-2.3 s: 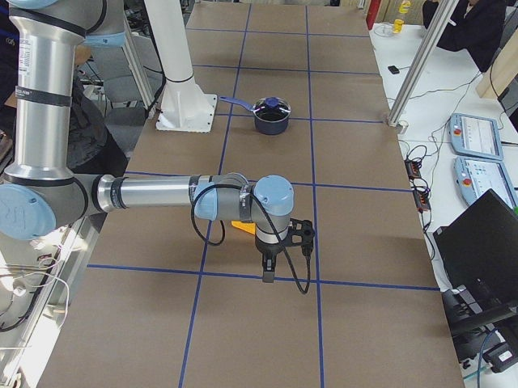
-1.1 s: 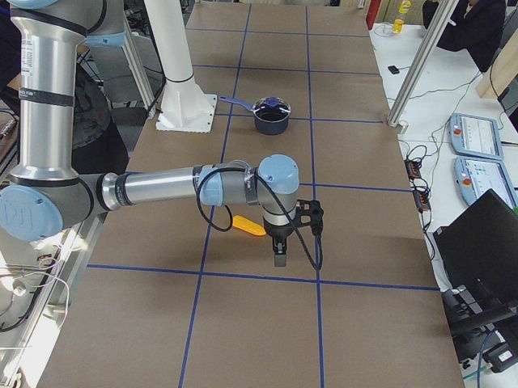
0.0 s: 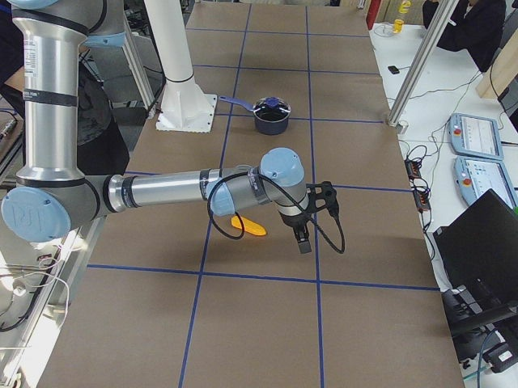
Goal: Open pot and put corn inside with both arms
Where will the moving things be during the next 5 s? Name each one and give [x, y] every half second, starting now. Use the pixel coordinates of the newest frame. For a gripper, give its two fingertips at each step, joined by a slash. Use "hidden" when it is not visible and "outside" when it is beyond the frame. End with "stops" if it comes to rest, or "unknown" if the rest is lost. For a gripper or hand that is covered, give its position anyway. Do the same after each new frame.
glass lid with blue knob: [272, 108] [272, 108] [272, 108] [272, 108] [272, 108] [272, 108] [272, 99] [271, 84] [270, 69] [268, 53] [266, 38]
robot's left gripper: outside/[298, 4] [303, 30]/[300, 36] [289, 62]/[290, 71] [278, 89]/[282, 100] [270, 98]/[274, 109] [269, 99]/[273, 110] [270, 102]/[273, 110] [268, 94]/[270, 101] [270, 65]/[268, 72] [272, 41]/[268, 47] [267, 34]/[261, 39]

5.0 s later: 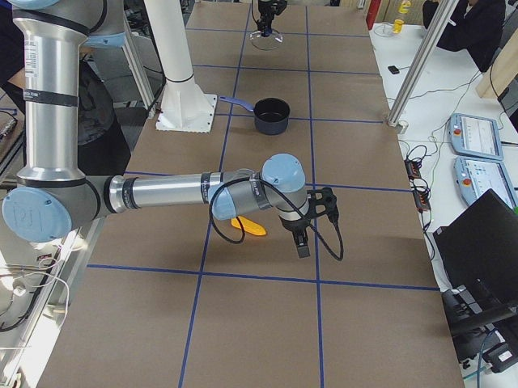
glass lid with blue knob: [266, 38] [270, 43] [274, 48] [274, 52] stops
yellow corn cob: [248, 226] [248, 226] [248, 226] [248, 226] [248, 226] [248, 226] [248, 226] [248, 226] [248, 226] [248, 226] [254, 214]
robot's left gripper: [267, 34]/[261, 39] [272, 36]/[265, 41] [276, 45]/[269, 49] [277, 46]/[270, 51] [281, 40]/[271, 47] [287, 15]/[283, 21] outside/[281, 5] outside stops
robot's right gripper: [299, 224]/[305, 252] [299, 224]/[305, 252] [299, 224]/[305, 252] [299, 224]/[305, 252] [299, 224]/[305, 251] [299, 218]/[305, 246] [301, 201]/[304, 226] [285, 205]/[285, 228] [265, 216]/[263, 238] [259, 218]/[256, 238] [256, 222]/[254, 237]

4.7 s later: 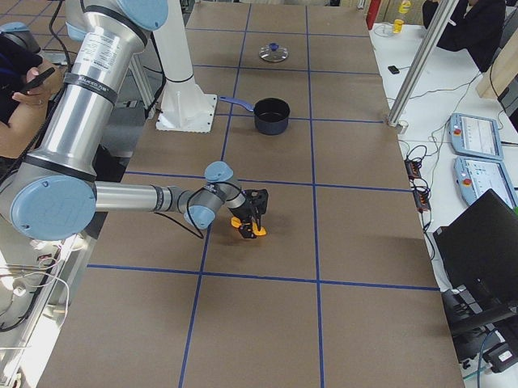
yellow corn cob: [248, 226] [259, 205] [270, 184] [277, 162] [276, 138] [275, 114] [273, 114] [271, 118] stops
robot's right gripper: [258, 219]/[255, 238] [257, 223]/[256, 231] [268, 195]/[268, 203] [289, 154]/[289, 162] [293, 114]/[292, 120] [282, 106]/[280, 114] [287, 100]/[284, 115] [318, 121]/[319, 136] [324, 182]/[331, 200] [296, 228]/[301, 253] [283, 248]/[287, 275]

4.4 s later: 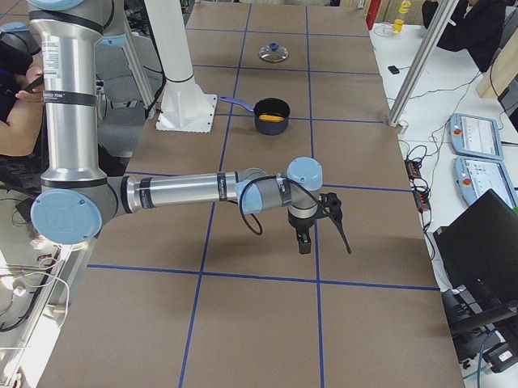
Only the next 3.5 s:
robot's right gripper: [298, 224]/[304, 249] [284, 247]/[288, 274] [281, 254]/[284, 282] [282, 253]/[285, 281] [281, 255]/[283, 283] [281, 254]/[283, 282] [282, 253]/[285, 280] [284, 251]/[286, 279]

